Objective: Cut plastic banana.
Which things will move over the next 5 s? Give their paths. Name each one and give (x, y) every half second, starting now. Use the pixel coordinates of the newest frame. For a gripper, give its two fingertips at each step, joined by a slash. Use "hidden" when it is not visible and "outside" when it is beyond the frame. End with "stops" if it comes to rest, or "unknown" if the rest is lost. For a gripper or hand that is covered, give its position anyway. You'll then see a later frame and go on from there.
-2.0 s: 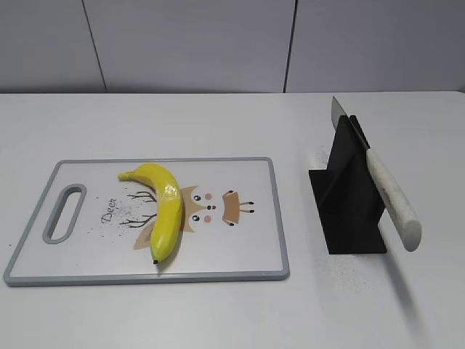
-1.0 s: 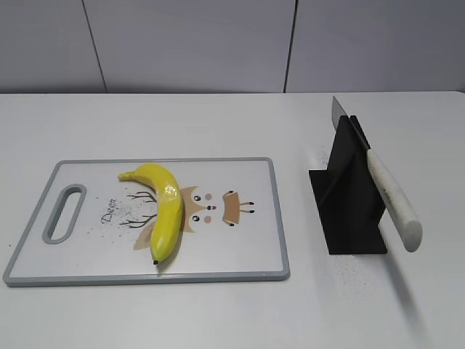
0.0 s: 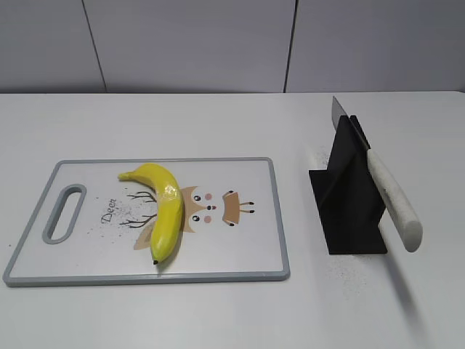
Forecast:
knife with white handle: (373, 166) (373, 166) (373, 166) (375, 166) (380, 158) (391, 116) (338, 96) (258, 91) (188, 90) (173, 115) (169, 121)
robot's left gripper: outside outside outside outside outside outside outside outside (17, 72)/(32, 107) (100, 101)/(103, 137) (99, 130)/(99, 138)
robot's right gripper: outside (455, 171)/outside (376, 195)/(428, 187) (372, 220)/(404, 214) (381, 209)/(395, 208) (399, 157)/(415, 157) (389, 72)/(405, 71) (319, 70)/(327, 62) (259, 111)/(259, 101) (241, 130)/(239, 121) (237, 124)/(236, 114)

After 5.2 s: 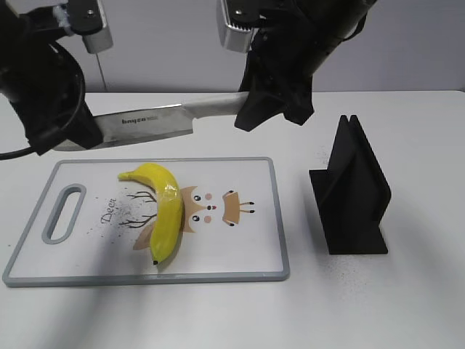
knife with white handle: (170, 121) (171, 121) (172, 121) (175, 120) (194, 104) (228, 74) (294, 58) (361, 79) (390, 110) (377, 135) (371, 151)
robot's left gripper: (104, 144)/(104, 145) (127, 196)/(127, 197) (130, 209)/(130, 211) (99, 129)/(99, 131) (89, 93)/(100, 140) outside/(15, 128) outside outside outside stops
robot's right gripper: (238, 124)/(237, 114) (246, 186)/(246, 178) (251, 199)/(251, 191) (249, 122)/(248, 112) (259, 124)/(259, 115) (272, 88)/(278, 82) (298, 87)/(310, 85) (382, 112)/(397, 113) (393, 146)/(408, 147) (376, 170)/(389, 170) (358, 209)/(406, 208)

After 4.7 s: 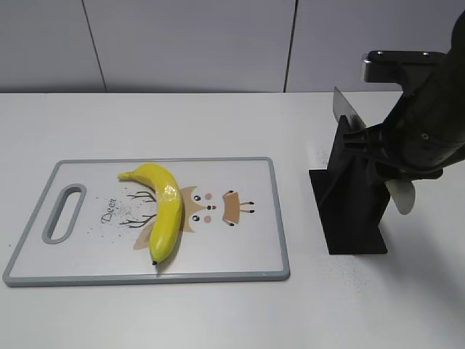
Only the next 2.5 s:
robot's right gripper: (372, 186)/(386, 186) (362, 203)/(418, 201) outside outside/(227, 14) outside outside

